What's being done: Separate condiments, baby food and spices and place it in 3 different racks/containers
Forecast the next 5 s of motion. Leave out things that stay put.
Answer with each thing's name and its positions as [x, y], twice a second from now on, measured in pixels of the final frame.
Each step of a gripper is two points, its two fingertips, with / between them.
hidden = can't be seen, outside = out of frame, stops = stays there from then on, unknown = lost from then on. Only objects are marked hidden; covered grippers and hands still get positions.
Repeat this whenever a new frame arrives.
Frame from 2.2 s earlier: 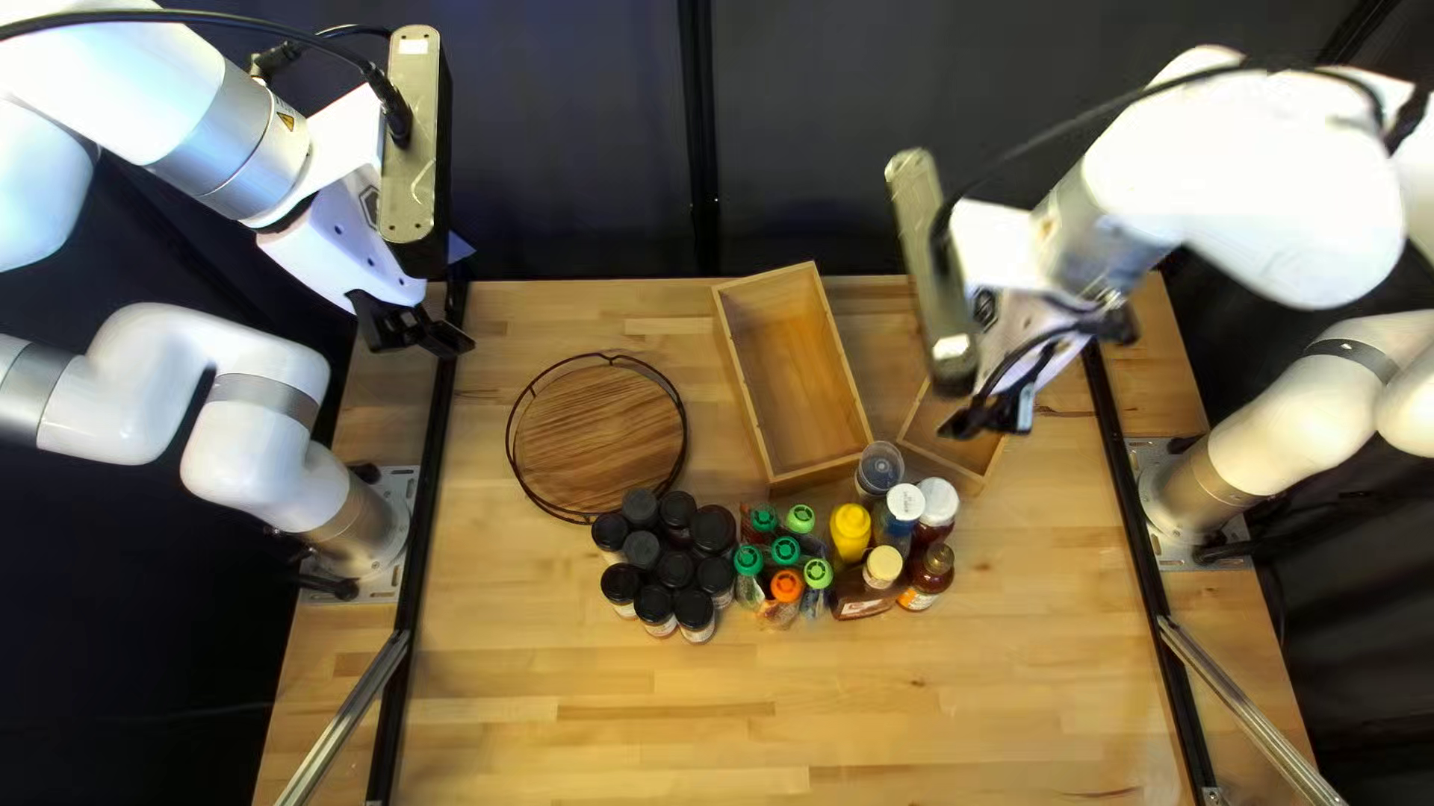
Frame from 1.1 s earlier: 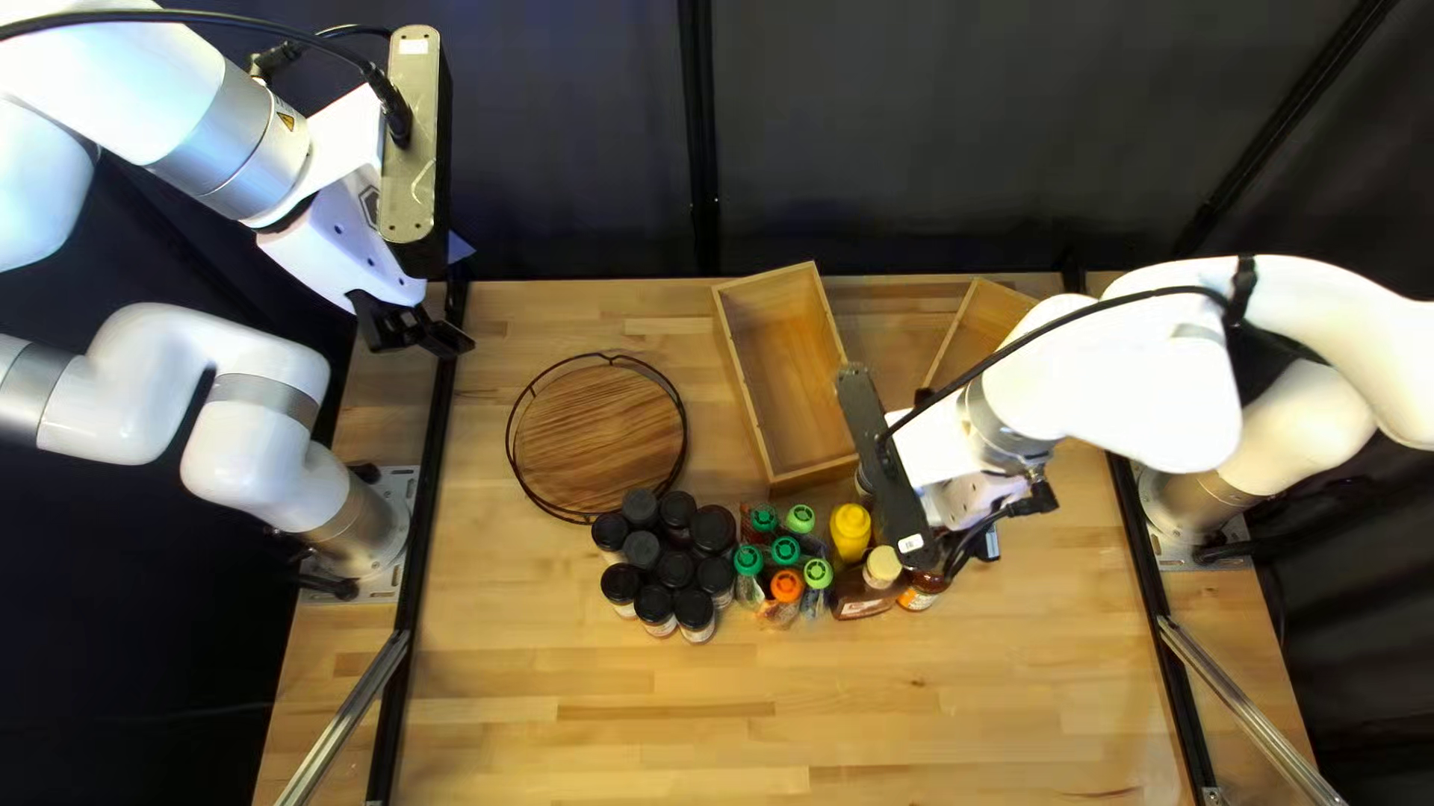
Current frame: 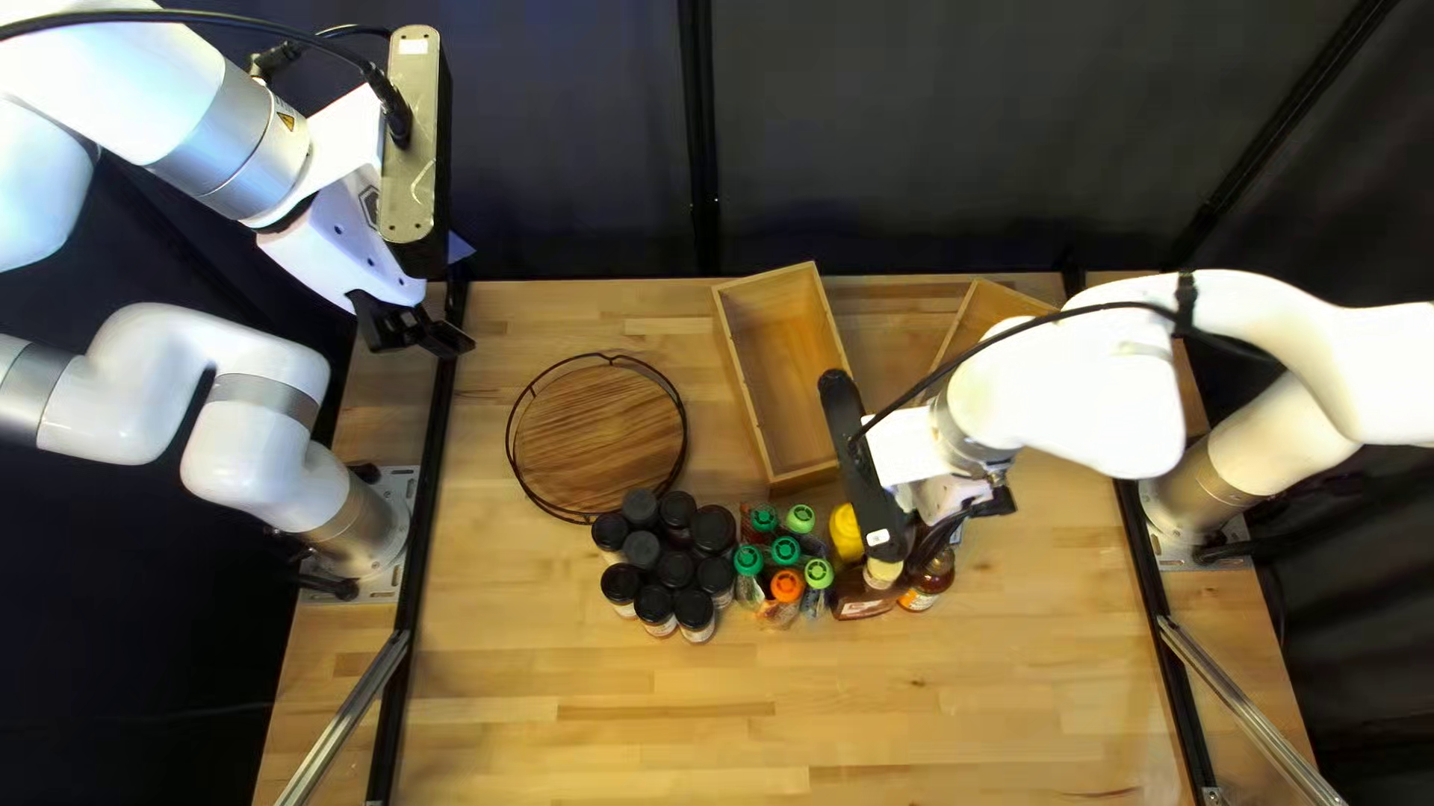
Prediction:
tan dressing bottle with blue neck: hidden [890, 448] [847, 360] [812, 315] [804, 304] [804, 303] [784, 311] [798, 392] stops
robot's right gripper: [908, 494]/[908, 494] [933, 409]/[933, 409] [866, 294]/[866, 293] [809, 249]/[809, 249] [817, 246]/[817, 246] [807, 248]/[807, 248] [823, 279]/[788, 222] [839, 295]/[801, 233] [873, 351]/[835, 283] [920, 499]/[880, 415] [922, 609]/[895, 515]

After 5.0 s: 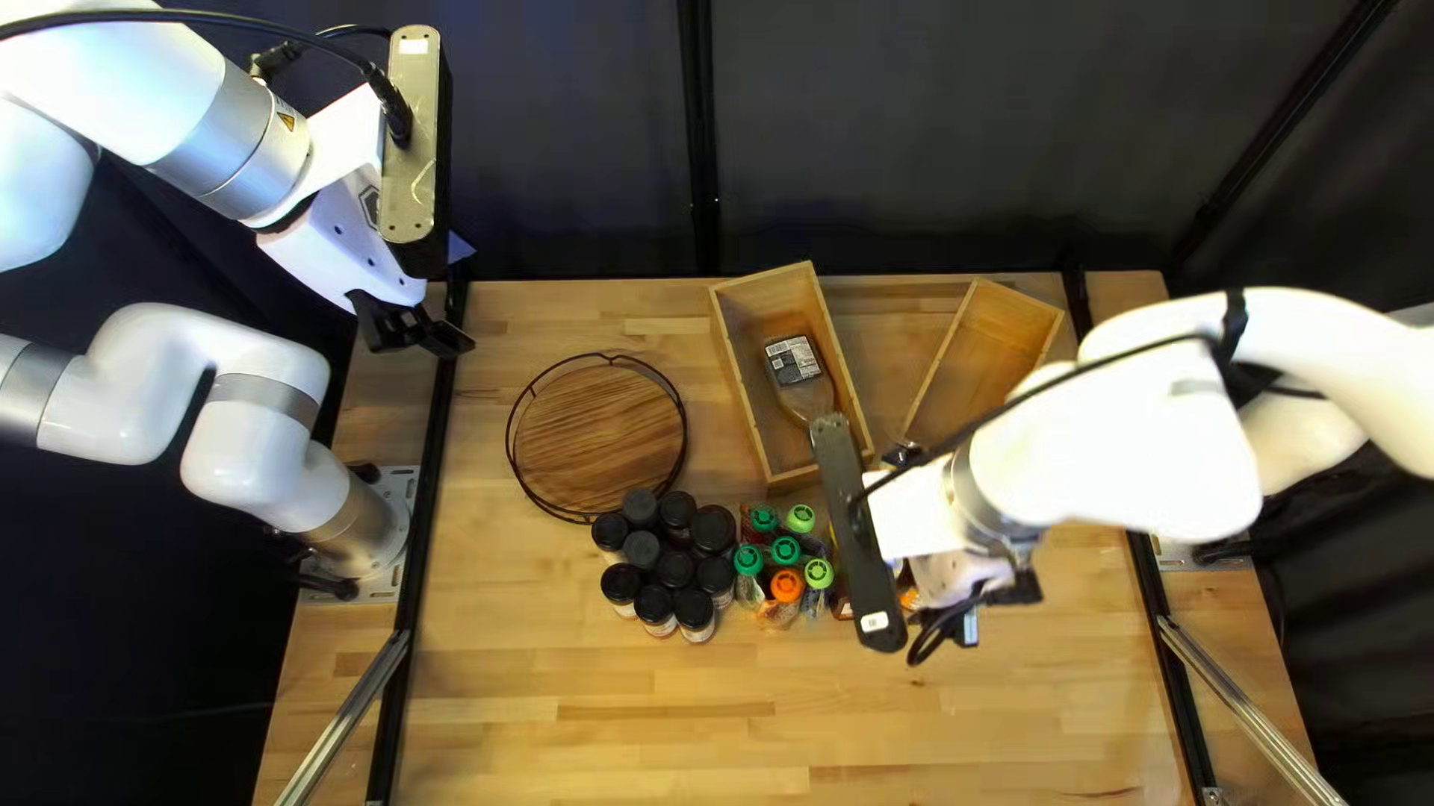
barbecue sauce bottle with cream cap: [867, 587] [867, 587] [867, 587] [872, 577] [870, 524] [850, 409] [821, 328] [781, 312] [752, 322] [754, 333] [753, 347]
robot's right gripper: [922, 609]/[895, 515] [895, 603]/[886, 514] [884, 557]/[884, 547] [886, 553]/[886, 551] [910, 500]/[910, 500] [869, 334]/[869, 334] [825, 269]/[826, 267] [788, 266]/[789, 264] [749, 275]/[751, 274] [759, 281]/[761, 280] [746, 286]/[749, 285]

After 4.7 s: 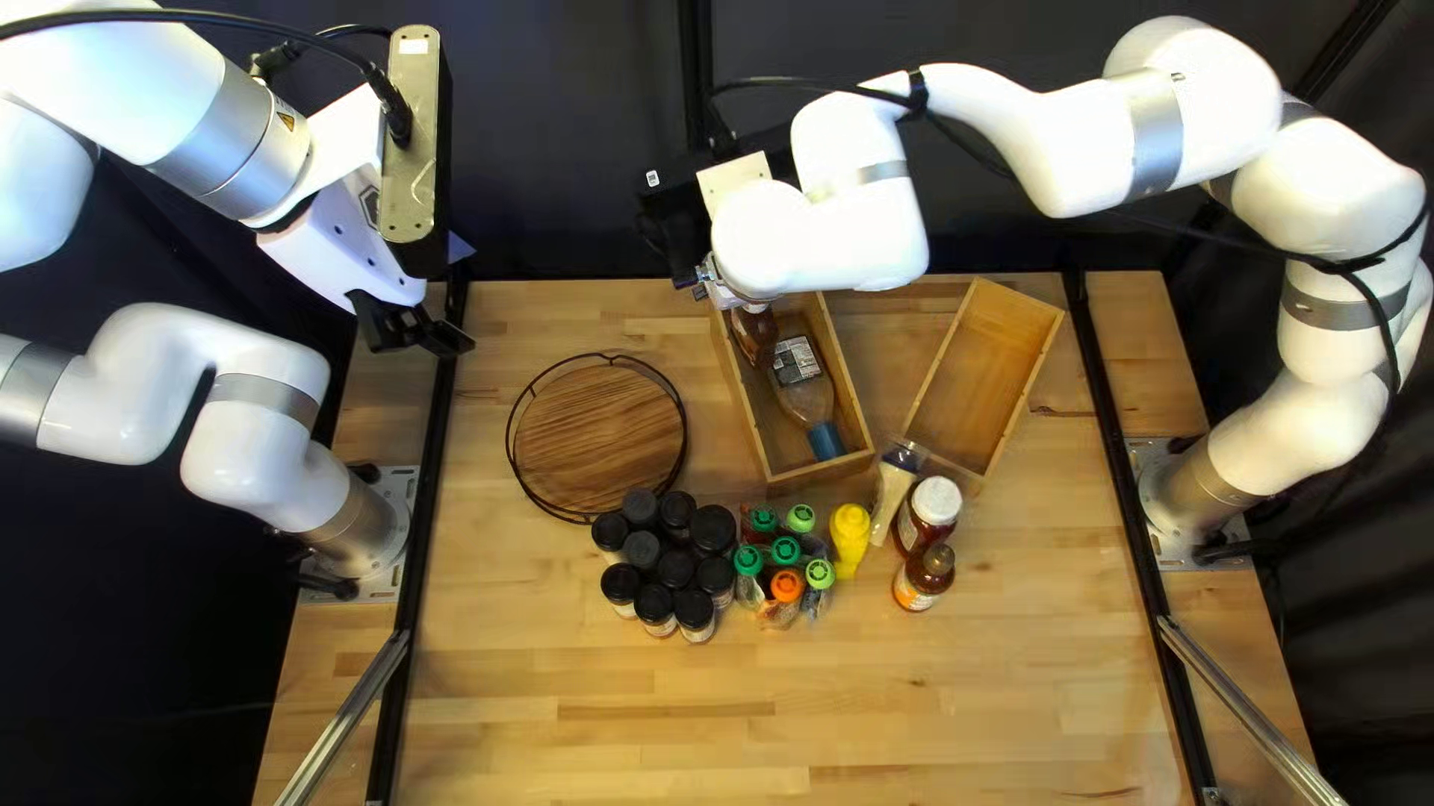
robot's right gripper: [754, 282]/[756, 281] [713, 299]/[785, 281] [718, 303]/[796, 285] [741, 353]/[819, 315] [797, 468]/[858, 406] [906, 568]/[915, 483] [985, 582]/[946, 501] [985, 538]/[942, 466] [964, 529]/[923, 461] [932, 502]/[930, 498] [951, 494]/[950, 492]

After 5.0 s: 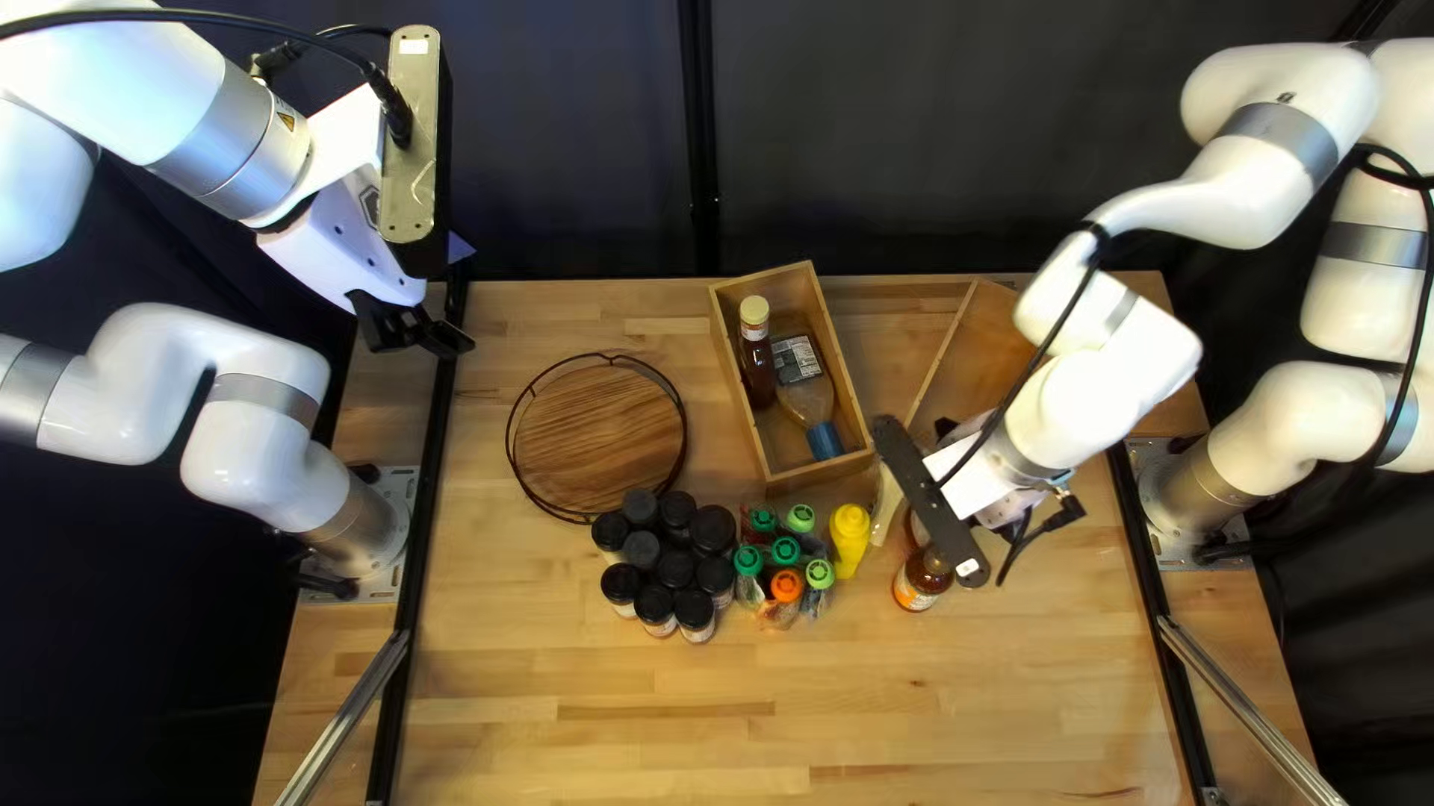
red ketchup bottle with white cap: [937, 510] [917, 441] [883, 371] [815, 317] [804, 324] [795, 329] stops
robot's right gripper: [947, 497]/[946, 495] [970, 433]/[969, 432] [886, 327]/[886, 327] [833, 269]/[833, 269] [822, 277]/[822, 277] [806, 278]/[806, 278] [803, 291]/[804, 288] [810, 345]/[818, 287] [824, 367]/[831, 290] [890, 437]/[873, 358] [946, 453]/[901, 389]

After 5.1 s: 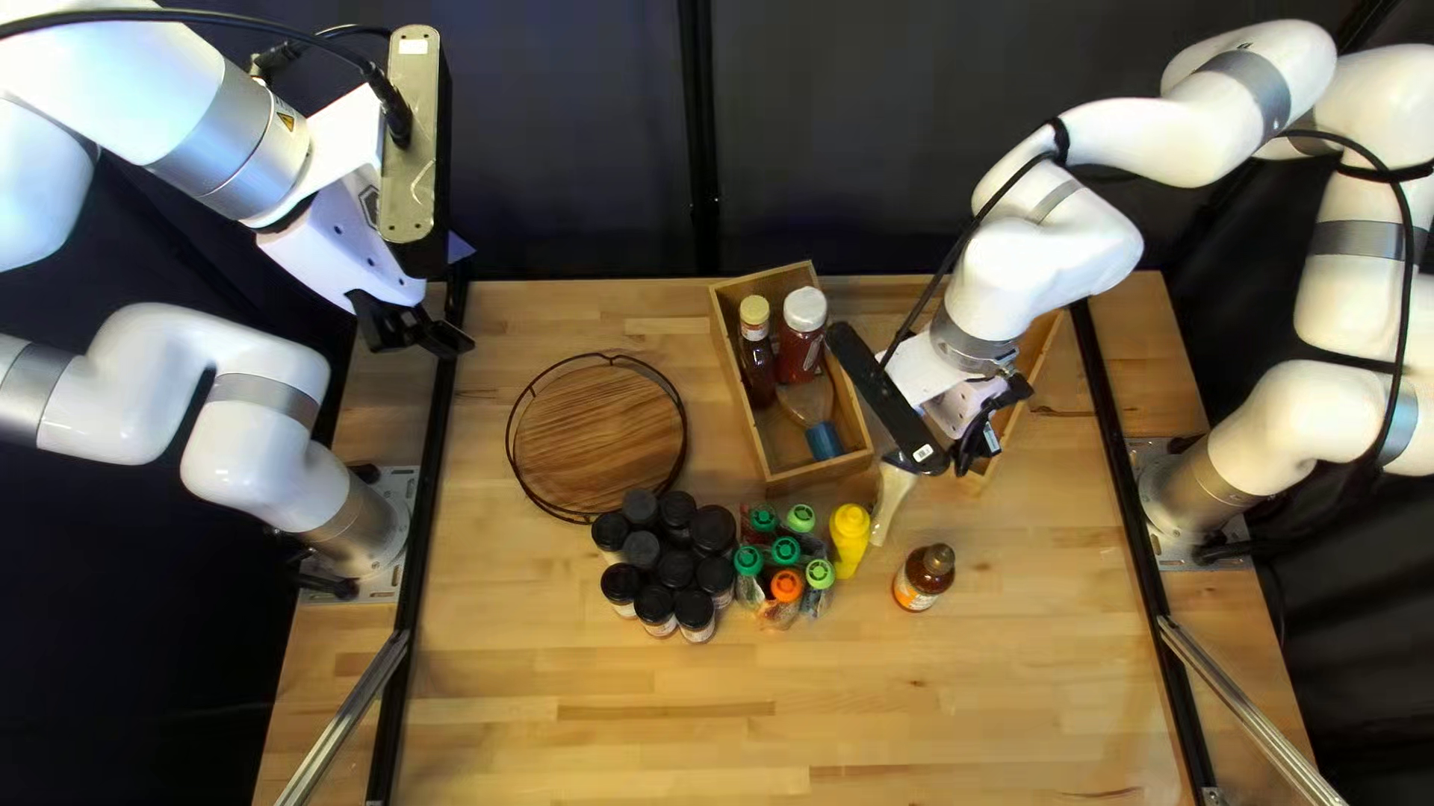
robot's right gripper: [948, 453]/[902, 392] [939, 463]/[894, 406] [926, 469]/[884, 414] [924, 475]/[884, 420] [902, 447]/[902, 446] [938, 445]/[894, 385] [943, 470]/[908, 400] [949, 555]/[942, 466] [965, 596]/[982, 514] [936, 548]/[936, 547] [935, 542]/[935, 542]

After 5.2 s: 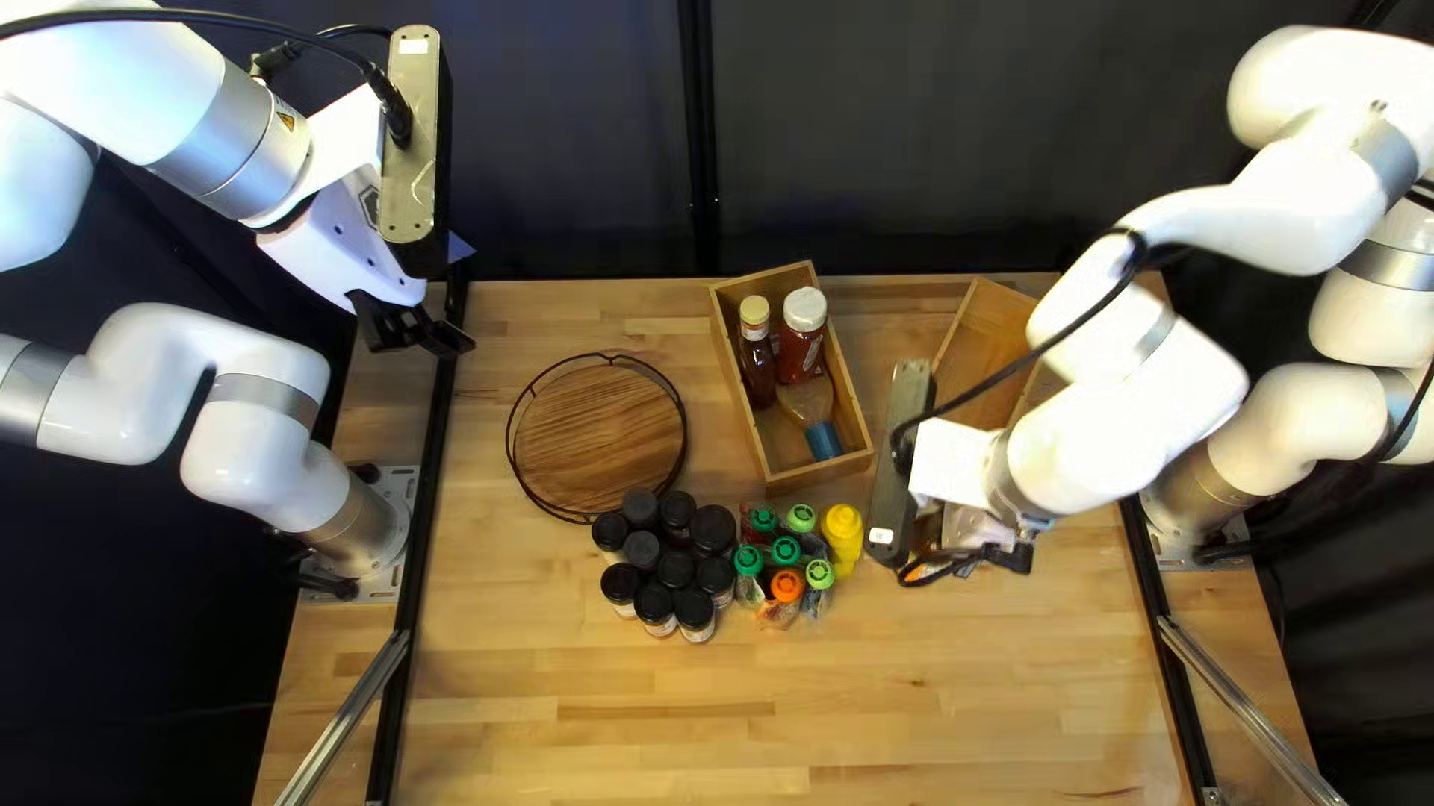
amber sauce bottle with dark cap: [928, 544] [898, 417] [828, 303] [777, 240] [775, 260] [773, 280] [758, 292] [739, 302] stops
robot's right gripper: [940, 522]/[940, 522] [928, 385]/[928, 385] [828, 208]/[828, 208] [787, 194]/[787, 194] [782, 222]/[782, 222] [776, 238]/[776, 237] [767, 278]/[782, 210] [790, 276]/[800, 203] [885, 403]/[862, 325] [994, 520]/[924, 461] [964, 545]/[907, 487]

